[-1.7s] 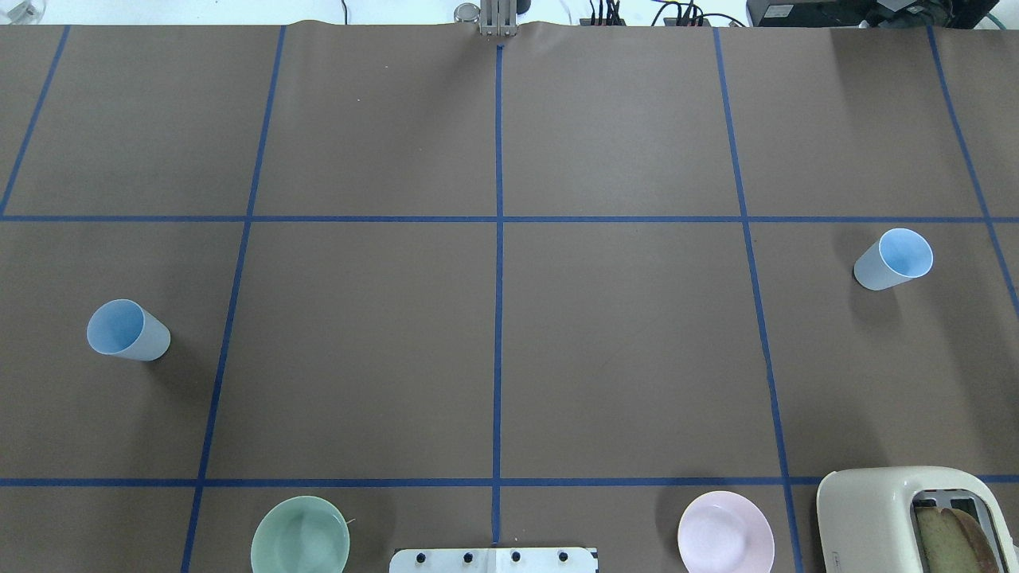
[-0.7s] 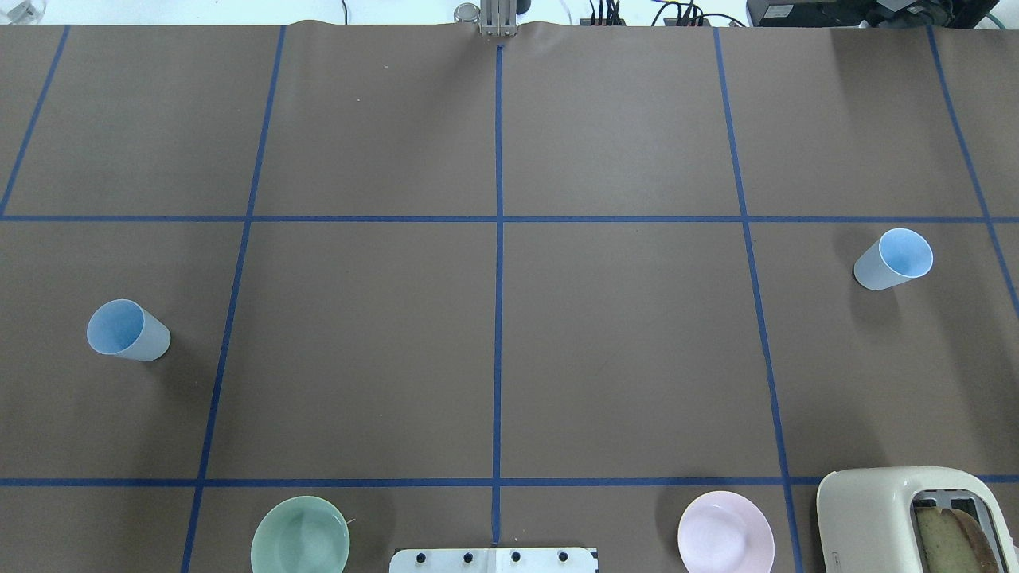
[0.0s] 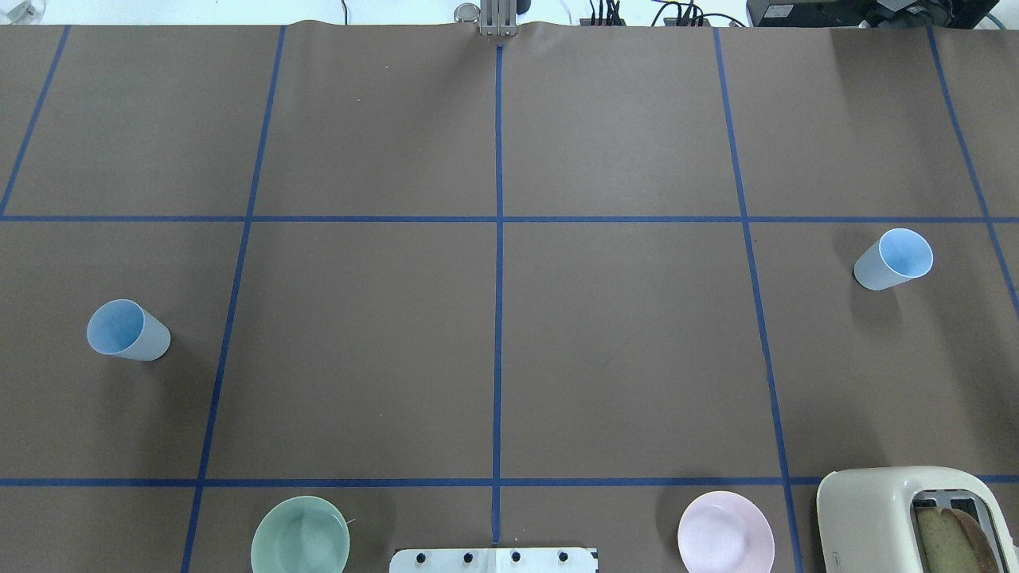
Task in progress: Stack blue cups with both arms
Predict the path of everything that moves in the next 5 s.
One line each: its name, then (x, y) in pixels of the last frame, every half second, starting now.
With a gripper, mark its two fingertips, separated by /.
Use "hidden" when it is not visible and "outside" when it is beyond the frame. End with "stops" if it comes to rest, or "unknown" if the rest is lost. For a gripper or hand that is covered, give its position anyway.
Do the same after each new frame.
light blue cup: (127, 329) (127, 329) (127, 329) (131, 328) (141, 322) (174, 301) (344, 262) (464, 281) (494, 292) (501, 300) (503, 302)
robot's left gripper: outside outside (26, 275)/(84, 283) (77, 305)/(125, 316) (112, 321)/(114, 321) (155, 289)/(156, 289) (316, 246)/(318, 246) (451, 270)/(453, 270) (480, 288)/(482, 288) (478, 289)/(482, 289) (459, 271)/(501, 276)

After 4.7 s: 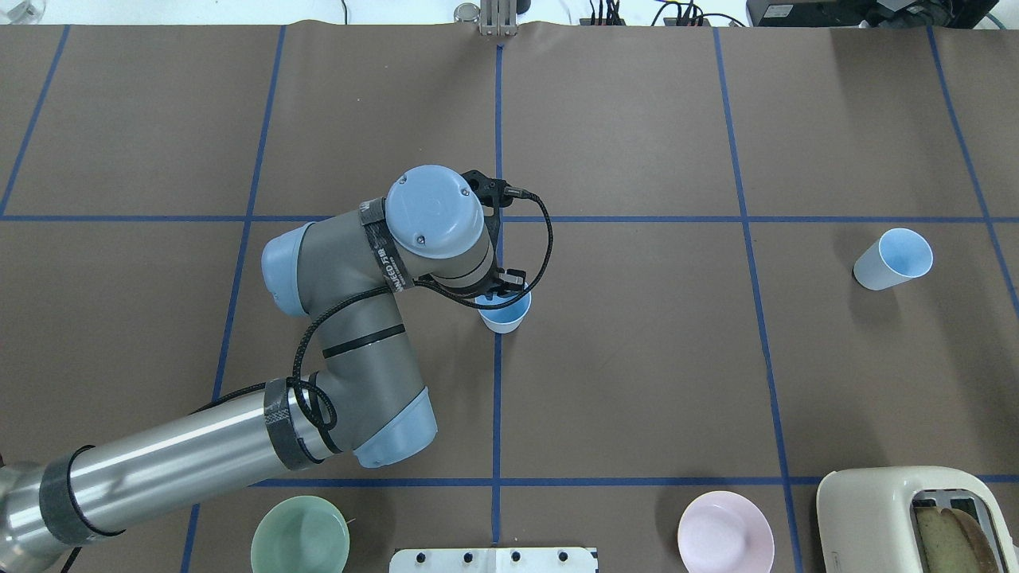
light blue cup: (893, 259) (893, 259) (893, 259) (893, 259) (893, 259) (893, 259) (893, 259) (892, 258) (873, 241) (808, 181) (672, 192)
robot's left gripper: (475, 287)/(486, 288) (426, 245)/(484, 254) (213, 152)/(281, 167) outside/(0, 155) outside outside outside outside outside outside outside
robot's right gripper: outside outside outside (988, 184)/outside (941, 206)/(1005, 201) (928, 227)/(988, 217) (908, 247)/(961, 236) (904, 254)/(933, 247) (909, 236)/(911, 236) (869, 174)/(871, 174) (684, 175)/(686, 175)

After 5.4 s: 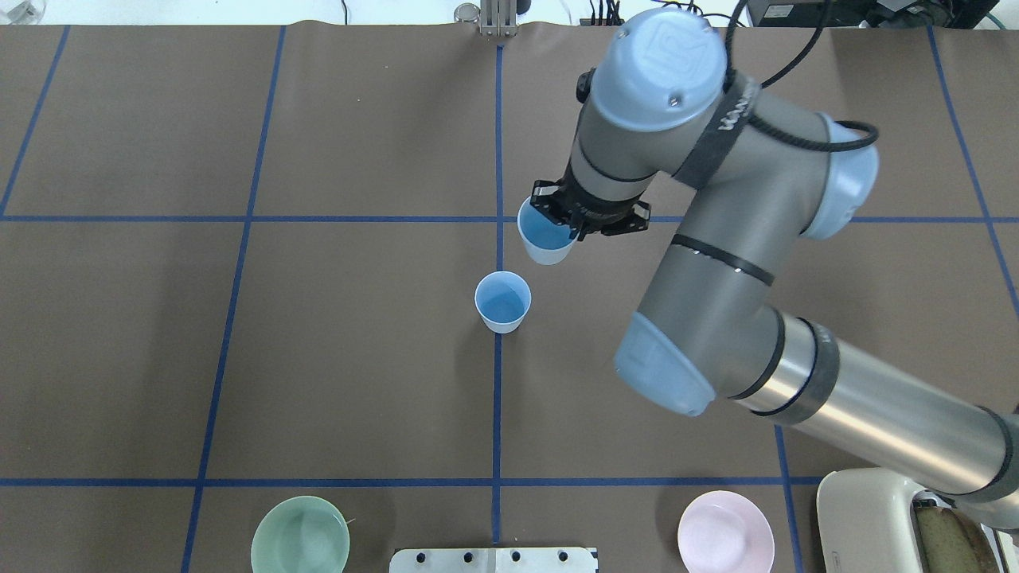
light blue cup: (546, 229) (504, 266) (502, 281) (502, 293) stops
robot's right gripper: (582, 228)/(585, 228) (533, 270)/(535, 270) (526, 282)/(528, 283) (529, 293)/(532, 293) (495, 265)/(548, 274) (590, 208)/(656, 218) (803, 149)/(869, 137) outside outside outside outside

